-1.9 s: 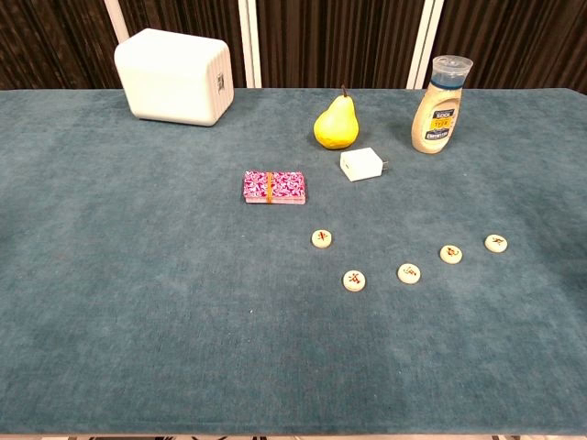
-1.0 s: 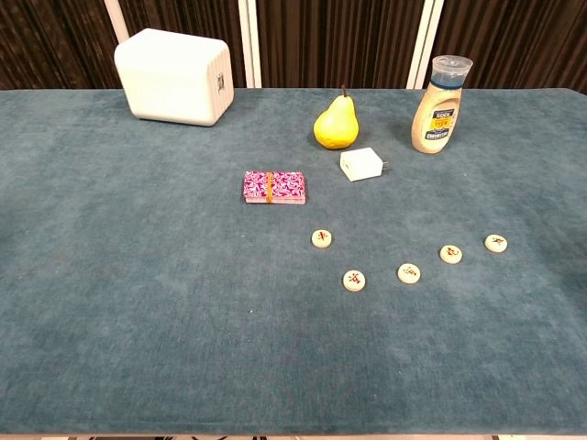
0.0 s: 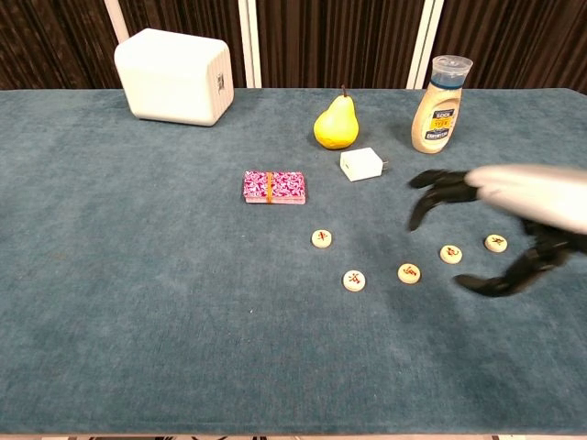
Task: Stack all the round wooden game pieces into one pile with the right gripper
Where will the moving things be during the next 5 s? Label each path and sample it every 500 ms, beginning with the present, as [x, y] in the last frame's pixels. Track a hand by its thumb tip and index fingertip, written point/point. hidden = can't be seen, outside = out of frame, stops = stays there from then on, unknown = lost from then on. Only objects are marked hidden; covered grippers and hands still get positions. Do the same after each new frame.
round wooden game piece with red character: [354, 280] [354, 280] [354, 280] [354, 280] [354, 280] [359, 277] [377, 250] [404, 259] [411, 265] stops
right robot hand: [457, 280]/[412, 227] [370, 281]/[338, 237] [360, 282]/[338, 250] [356, 289]/[339, 263] [355, 291]/[345, 271] [361, 287]/[352, 267] [380, 261]/[369, 241] [406, 269]/[395, 250] [414, 274]/[404, 256] stops

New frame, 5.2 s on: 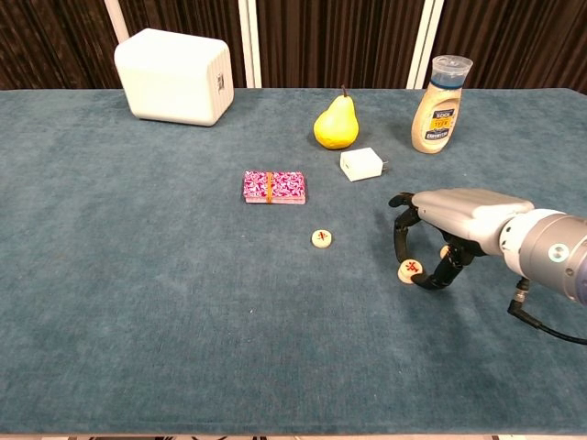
round wooden game piece with red character: [321, 238] [321, 238] [321, 238] [321, 238] [321, 238] [321, 238] [323, 239] [342, 239] [377, 238] [404, 247] [413, 256]
right robot hand: [415, 279]/[403, 260] [409, 277]/[395, 257] [394, 270]/[376, 246] [352, 249]/[334, 218] [323, 245]/[309, 216] [325, 247]/[317, 229] [324, 248]/[319, 230] [345, 248]/[338, 229] [381, 247]/[370, 228] [408, 257]/[396, 237] [418, 265]/[406, 246]

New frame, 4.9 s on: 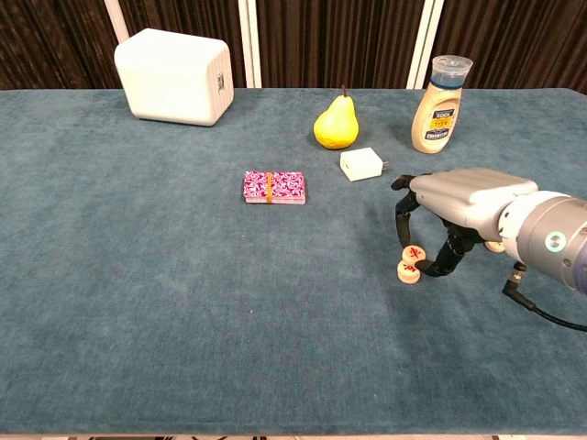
right robot hand: [418, 265]/[406, 246] [415, 269]/[403, 250] [415, 272]/[402, 252] [416, 272]/[404, 253] [417, 273]/[403, 253] [424, 254]/[404, 229] [466, 228]/[445, 200] [479, 248]/[459, 221] [466, 262]/[451, 240] [458, 268]/[446, 248] [454, 269]/[444, 249]

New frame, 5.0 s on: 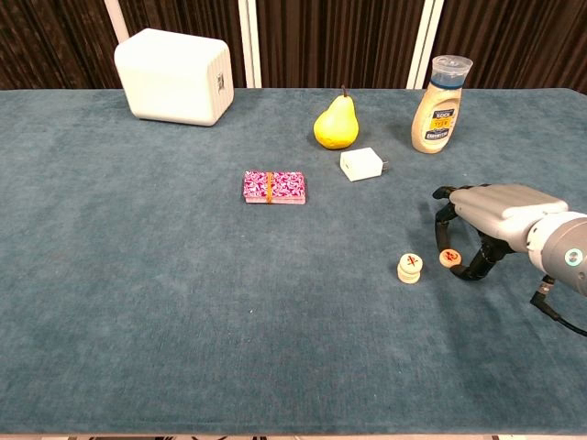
round wooden game piece with red character: [450, 258] [445, 239] [412, 254] [400, 252] [407, 254] [412, 256] stops
right robot hand: [454, 269]/[444, 249] [450, 249]/[437, 230] [418, 266]/[403, 246] [406, 264]/[392, 244] [412, 266]/[398, 246] [417, 267]/[404, 247] [419, 268]/[406, 248] [421, 266]/[406, 246] [436, 249]/[416, 226] [486, 209]/[464, 180] [498, 230]/[482, 204]

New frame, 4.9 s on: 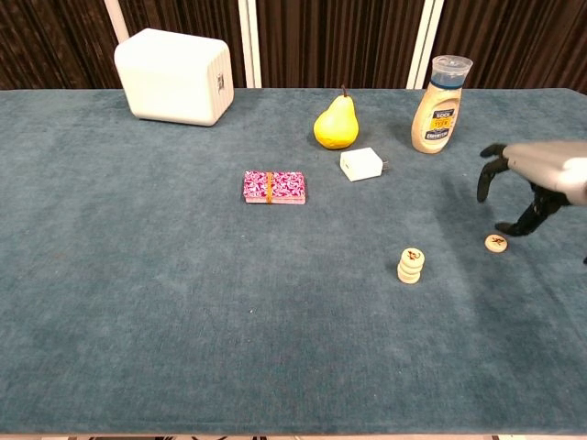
round wooden game piece with black character: [495, 243] [495, 243] [495, 243] [496, 244] [495, 245] [495, 242] [472, 226] [431, 229] [415, 242] [418, 247] [419, 250]
right robot hand: [498, 226]/[481, 200] [500, 243]/[486, 221] [504, 249]/[493, 230] [504, 252]/[494, 234] [502, 254]/[494, 236] [501, 250]/[493, 232] [480, 236]/[469, 216] [440, 239]/[426, 218] [424, 251]/[409, 231] [429, 256]/[414, 236] [429, 259]/[414, 239]

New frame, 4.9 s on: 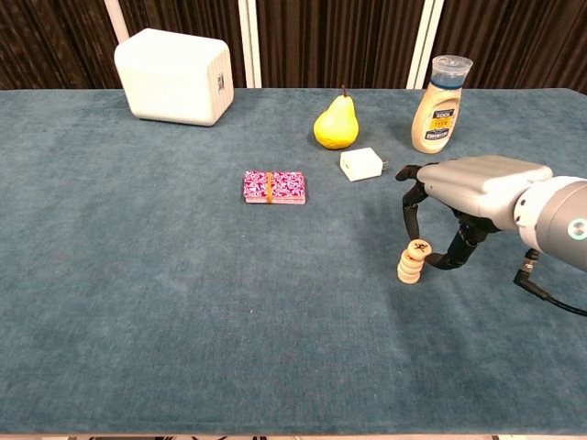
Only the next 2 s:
right robot hand: [429, 258]/[415, 238] [427, 262]/[413, 242] [425, 261]/[410, 240] [425, 261]/[410, 241] [454, 233]/[425, 193]

